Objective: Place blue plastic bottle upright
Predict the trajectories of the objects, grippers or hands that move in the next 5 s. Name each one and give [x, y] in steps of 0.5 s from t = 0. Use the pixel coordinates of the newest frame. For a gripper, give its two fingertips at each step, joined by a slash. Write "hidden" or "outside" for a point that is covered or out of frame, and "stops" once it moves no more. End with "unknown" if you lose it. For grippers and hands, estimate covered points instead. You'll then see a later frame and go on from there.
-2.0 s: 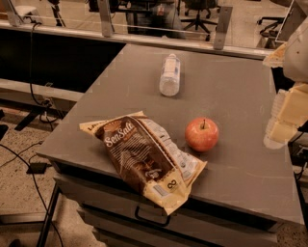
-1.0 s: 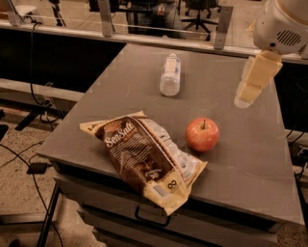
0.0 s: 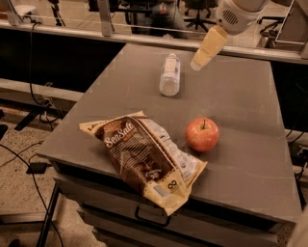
robot gripper with yellow fingers: [194, 67]/[215, 37] [191, 63]/[217, 45] [185, 59]/[218, 46] [168, 51]/[213, 42] [152, 43]/[208, 39] [152, 46]/[208, 44] [154, 50]/[207, 52] [152, 57]/[205, 57] [152, 63]/[201, 61] [151, 69]/[196, 63] [154, 68]/[191, 61]

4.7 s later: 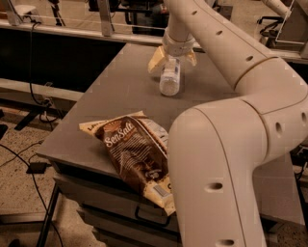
clear plastic water bottle: [170, 75] [176, 70] [181, 64] [185, 60] [186, 58] [188, 57] [191, 54] [194, 53] [193, 49] [195, 43] [203, 40]
robot gripper with yellow fingers: [151, 70]/[194, 64] [156, 66]/[189, 59] [162, 62]/[183, 54] [166, 59]/[179, 50] [168, 57]/[181, 47] [170, 55]/[182, 45] [174, 52]/[185, 42] [177, 51]/[187, 41] [178, 47]/[187, 36] [183, 41]/[190, 29] [194, 37]/[199, 25]

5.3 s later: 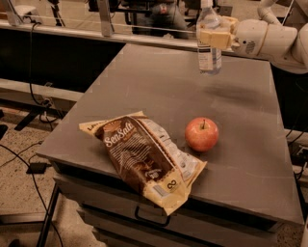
clear plastic water bottle: [209, 38] [220, 44] [231, 48] [228, 49] [227, 51] [229, 49] [235, 47] [240, 48] [245, 54] [244, 63] [241, 69]
robot gripper with yellow fingers: [201, 36]/[206, 24] [212, 41]/[218, 27] [223, 45]/[230, 31] [221, 46]/[228, 31] [222, 46]/[231, 33] [227, 45]/[235, 32] [231, 42]/[240, 29] [237, 45]/[245, 31] [242, 51]/[250, 36] [239, 60]/[249, 44] [235, 69]/[246, 52]

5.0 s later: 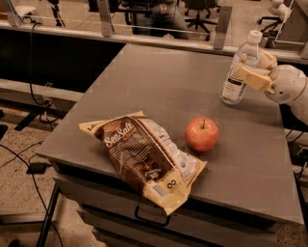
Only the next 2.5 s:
clear plastic water bottle: [241, 69] [242, 72] [243, 75] [242, 78] [233, 95] [231, 107]
red apple: [202, 135] [202, 135] [202, 135] [202, 135] [197, 136] [193, 137]
robot gripper with yellow fingers: [235, 69]/[246, 52] [233, 72]/[246, 51] [234, 76]/[246, 53] [236, 90]/[244, 57] [240, 90]/[247, 51] [242, 82]/[251, 47]

